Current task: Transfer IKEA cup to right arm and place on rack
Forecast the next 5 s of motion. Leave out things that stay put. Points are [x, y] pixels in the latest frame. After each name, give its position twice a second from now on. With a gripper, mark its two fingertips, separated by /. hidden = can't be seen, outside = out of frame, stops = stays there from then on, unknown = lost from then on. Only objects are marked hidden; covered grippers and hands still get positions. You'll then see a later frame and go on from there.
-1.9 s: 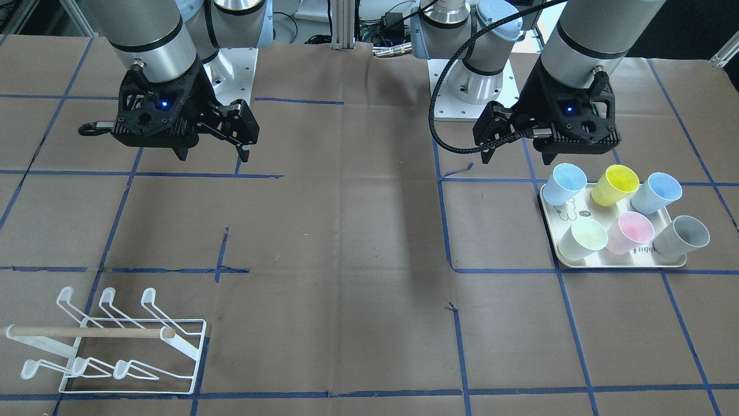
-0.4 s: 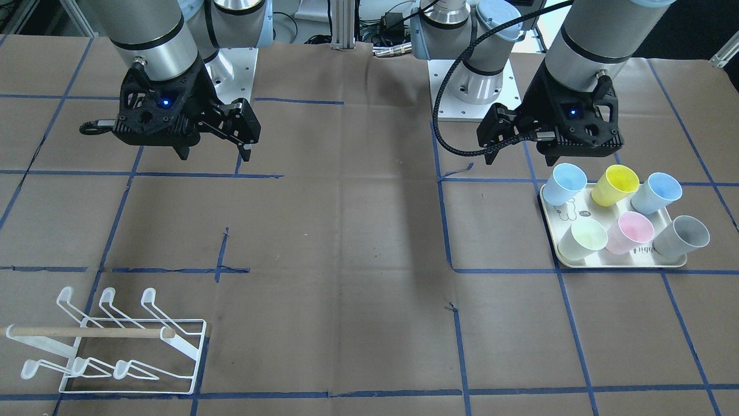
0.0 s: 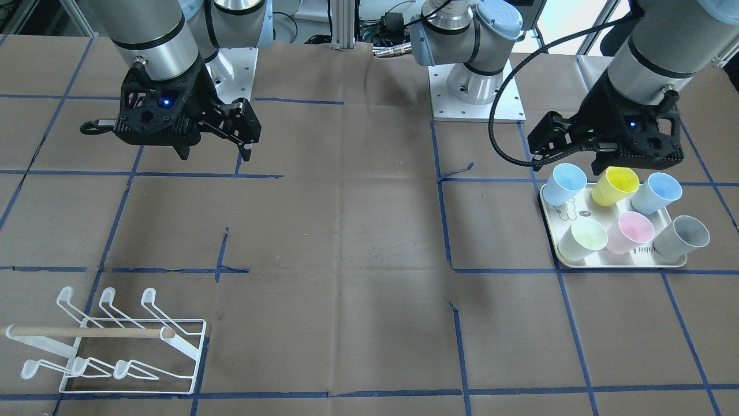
white cup: [583, 239] [583, 239] [583, 239] [583, 239] [583, 239] [583, 239] [583, 239] [585, 239] [590, 238] [622, 231] [619, 253]
robot's left gripper: [592, 170]/[538, 166] [647, 179]/[598, 173] [636, 199]/[591, 194] [607, 214]/[566, 211] [599, 228]/[559, 225] [588, 229]/[550, 226] [587, 232]/[551, 229] [581, 237]/[560, 236] [576, 236]/[575, 235] [609, 221]/[608, 221] [629, 231]/[628, 231]
robot's right gripper: [245, 156]/[190, 155] [245, 156]/[190, 155] [245, 156]/[190, 155] [245, 157]/[190, 156] [246, 157]/[190, 156] [246, 157]/[190, 156] [246, 157]/[191, 156] [247, 176]/[192, 173] [247, 208]/[196, 198] [268, 221]/[224, 217] [286, 220]/[247, 218]

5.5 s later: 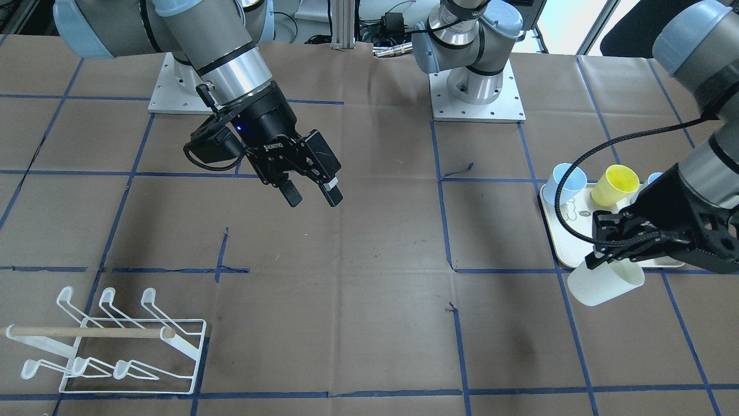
white cup: [605, 282] [556, 287] [507, 292] [460, 282] [415, 250] [397, 238] [391, 234] [387, 231] stops
robot's left gripper: [590, 264]/[589, 264] [533, 289]/[532, 289] [496, 294]/[495, 293] [440, 256]/[439, 254] [404, 225]/[403, 224] [380, 212]/[379, 210] [378, 209]/[377, 208] stops
robot's right gripper: [334, 203]/[297, 203] [359, 208]/[329, 215] [358, 211]/[337, 221] [356, 213]/[339, 227] [352, 228]/[338, 239] [345, 228]/[342, 236] [345, 227]/[346, 234] [350, 228]/[352, 236] [368, 230]/[368, 238] [375, 233]/[375, 240] [385, 234]/[384, 241]

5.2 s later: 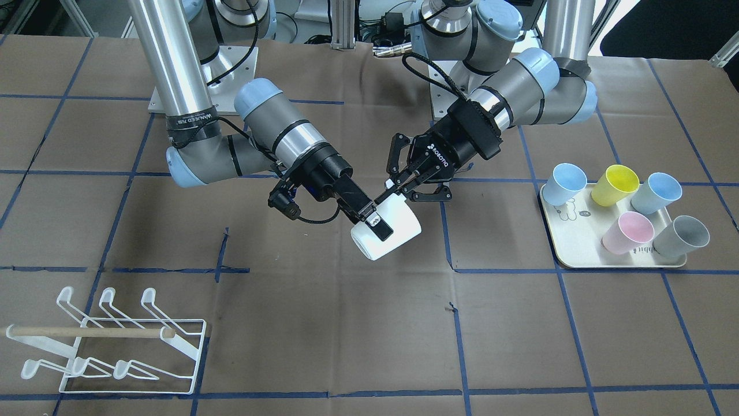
white cup: [386, 228] [386, 227] [387, 226] [378, 232] [364, 242] [317, 265] [253, 295] [193, 323] [138, 347] [89, 370] [100, 376]
robot's left gripper: [377, 205]/[376, 204] [377, 205]/[376, 204] [390, 215]/[371, 192] [415, 219]/[377, 176] [441, 197]/[403, 160] [492, 208]/[453, 184] [529, 212]/[491, 209] [546, 174]/[504, 181] [541, 166]/[490, 176] [533, 148]/[478, 154] [530, 143]/[476, 146]
robot's right gripper: [386, 235]/[385, 241] [391, 237]/[389, 243] [392, 237]/[391, 242] [393, 237]/[391, 242] [387, 242]/[383, 248] [338, 276]/[322, 290] [290, 301]/[257, 318] [207, 332]/[162, 339] [131, 363]/[83, 363] [111, 388]/[64, 386] [119, 396]/[74, 393]

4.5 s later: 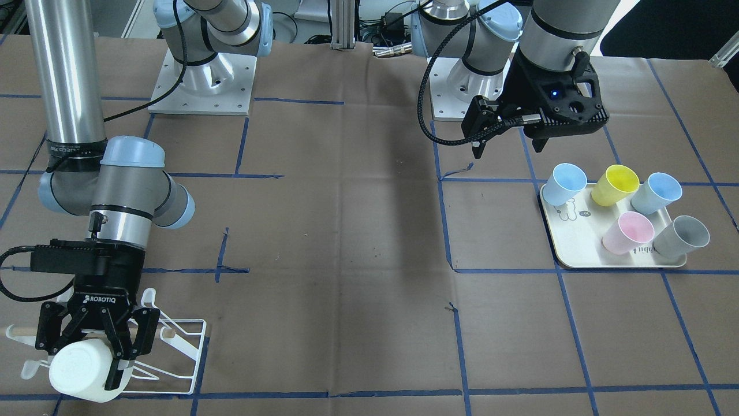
white cup: [88, 370] [99, 376] [110, 374] [122, 372] [131, 371] stops
light blue cup: [565, 185] [565, 185] [565, 185] [565, 185] [565, 185] [565, 185] [565, 185] [564, 185] [563, 186] [572, 187] [599, 187]
robot's left gripper: [533, 150]/[478, 156] [530, 143]/[476, 146] [531, 144]/[477, 147] [564, 148]/[512, 152] [605, 144]/[557, 144] [623, 138]/[582, 136] [595, 158]/[558, 157] [572, 175]/[538, 174] [563, 179]/[532, 178] [559, 179]/[543, 179] [571, 181]/[570, 181]
robot's right gripper: [110, 387]/[63, 385] [118, 395]/[73, 393] [125, 396]/[81, 393] [133, 392]/[81, 389] [137, 388]/[76, 385] [118, 378]/[50, 375] [161, 329]/[84, 338] [266, 276]/[198, 305] [327, 256]/[282, 295] [330, 264]/[293, 292] [330, 266]/[294, 284]

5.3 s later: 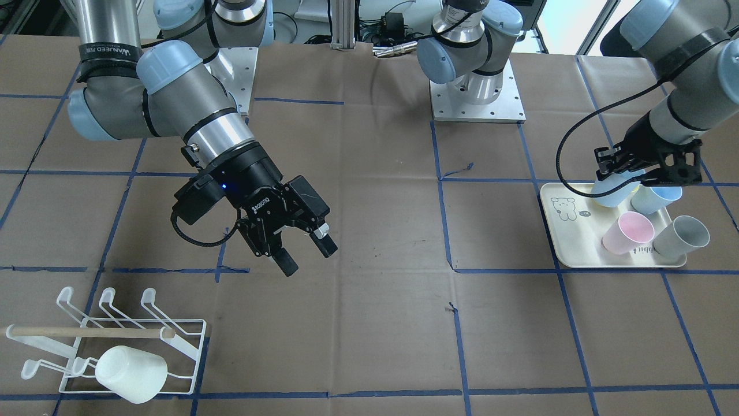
light blue cup: [617, 187] [621, 241] [625, 294] [617, 338] [517, 315] [451, 294] [434, 276] [418, 258] [415, 254] stops
robot's left gripper: [600, 177]/[599, 177] [639, 207]/[637, 207] [642, 287]/[640, 287] [600, 324]/[599, 323] [521, 313]/[519, 312] [419, 262]/[418, 260] [411, 232]/[410, 231] [401, 236]/[400, 234] stops
robot's right gripper: [330, 253]/[295, 270] [329, 248]/[297, 264] [330, 248]/[298, 264] [329, 253]/[297, 267] [329, 253]/[297, 268] [329, 253]/[298, 268] [331, 252]/[303, 264] [356, 234]/[340, 241] [353, 240]/[341, 243] [361, 248]/[356, 245] [387, 250]/[382, 244]

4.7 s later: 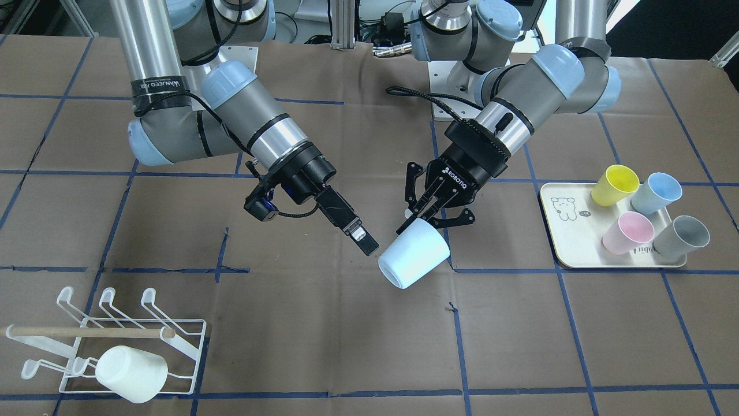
light blue cup: [415, 254] [410, 253] [406, 252] [405, 253] [404, 254] [405, 253] [406, 251] [378, 266] [336, 289] [272, 314] [170, 341]
robot's left gripper: [400, 236]/[398, 235] [396, 235]/[394, 233] [394, 234]/[392, 233] [391, 237]/[389, 236] [390, 238]/[389, 236] [405, 242]/[384, 222] [440, 236]/[397, 198] [512, 220]/[465, 191] [576, 237]/[529, 218] [565, 238]/[517, 237] [540, 190]/[487, 197]
robot's right gripper: [371, 248]/[367, 243] [396, 252]/[390, 245] [399, 259]/[394, 252] [403, 261]/[397, 253] [405, 259]/[399, 253] [406, 259]/[400, 253] [405, 259]/[400, 253] [396, 266]/[391, 260] [356, 287]/[348, 286] [297, 314]/[273, 325] [198, 339]/[157, 353]

